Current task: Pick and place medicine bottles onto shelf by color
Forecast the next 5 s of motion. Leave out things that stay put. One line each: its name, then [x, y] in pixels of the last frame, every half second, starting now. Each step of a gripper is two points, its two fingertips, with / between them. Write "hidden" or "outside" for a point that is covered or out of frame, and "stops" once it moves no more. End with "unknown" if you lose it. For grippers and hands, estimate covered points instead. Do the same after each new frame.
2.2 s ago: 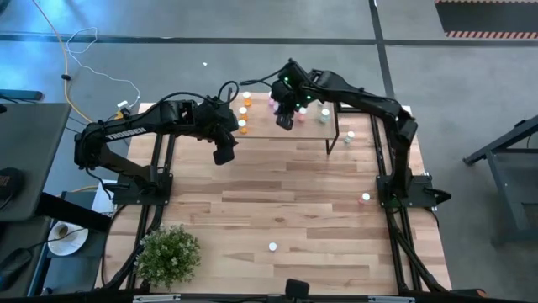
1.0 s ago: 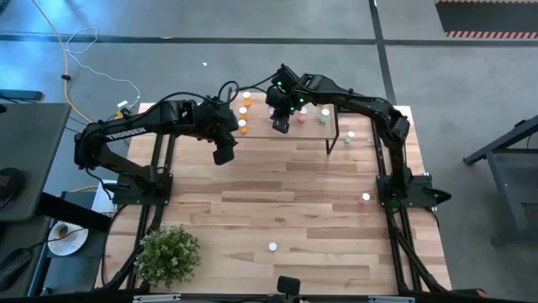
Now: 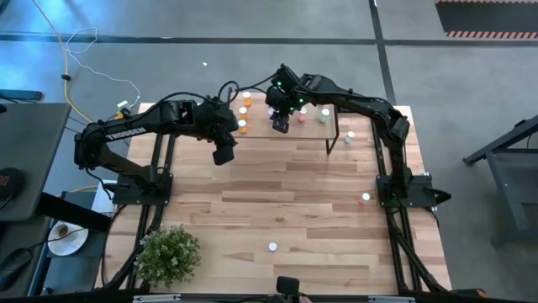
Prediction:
robot's left gripper: [233, 131]/[236, 143] [233, 131]/[236, 143] [233, 131]/[236, 143] [235, 135]/[237, 147] [244, 152]/[245, 164] [252, 178]/[251, 191] [257, 194]/[255, 208] [264, 201]/[262, 214] [264, 200]/[262, 213] [267, 218]/[265, 230] [270, 233]/[267, 245]
robot's right gripper: [271, 119]/[272, 112] [273, 119]/[275, 112] [273, 118]/[275, 109] [280, 117]/[282, 109] [287, 136]/[288, 127] [298, 141]/[299, 130] [306, 154]/[308, 142] [331, 164]/[335, 154] [341, 167]/[347, 160] [331, 168]/[337, 160] [330, 168]/[335, 159]

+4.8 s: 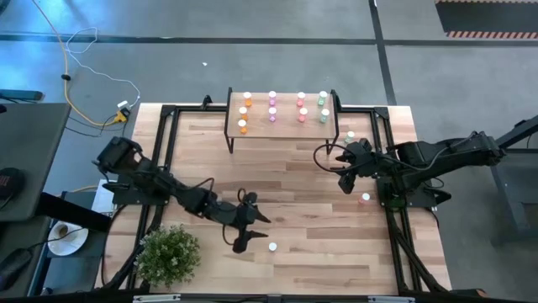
purple bottle with white cap: [272, 247] [272, 247] [272, 247] [272, 247] [272, 247] [273, 246] [276, 241] [280, 218] [279, 179] [275, 142] [274, 129]
robot's left gripper: [270, 224]/[268, 237] [268, 236]/[266, 249] [269, 241]/[267, 254] [277, 242]/[276, 254] [278, 242]/[277, 254] [278, 244]/[277, 251] [279, 243]/[279, 250] [287, 218]/[288, 224] [284, 174]/[286, 180] [279, 133]/[282, 139] [275, 122]/[278, 127]

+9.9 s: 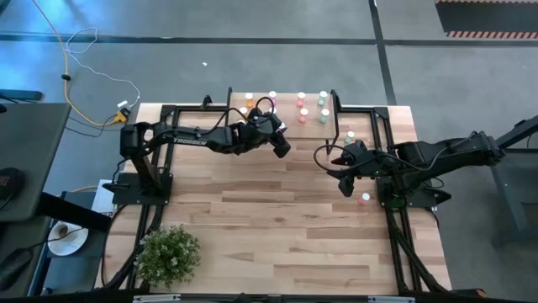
robot's left gripper: [282, 123]/[286, 128] [281, 122]/[287, 129] [283, 118]/[290, 126] [280, 113]/[287, 122] [272, 130]/[277, 141] [265, 151]/[268, 163] [254, 164]/[256, 175] [241, 165]/[242, 176] [236, 163]/[236, 175] stops
robot's right gripper: [327, 172]/[331, 163] [327, 172]/[331, 163] [327, 172]/[331, 163] [327, 169]/[332, 160] [320, 162]/[324, 152] [311, 144]/[318, 136] [302, 137]/[309, 130] [292, 132]/[300, 126] [288, 129]/[296, 124] stops

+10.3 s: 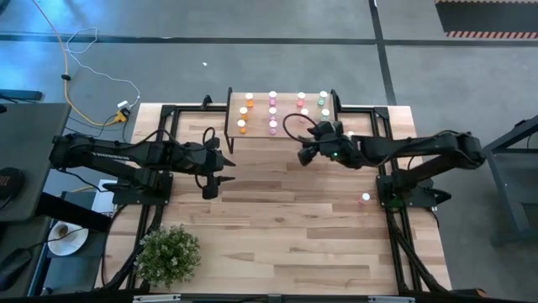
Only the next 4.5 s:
robot's right gripper: [298, 136]/[306, 129] [321, 142]/[329, 137] [342, 173]/[349, 168] [358, 188]/[367, 182] [360, 197]/[369, 192] [359, 201]/[369, 197] [362, 201]/[373, 199] [360, 202]/[371, 200] [358, 198]/[369, 197] [360, 197]/[371, 196]

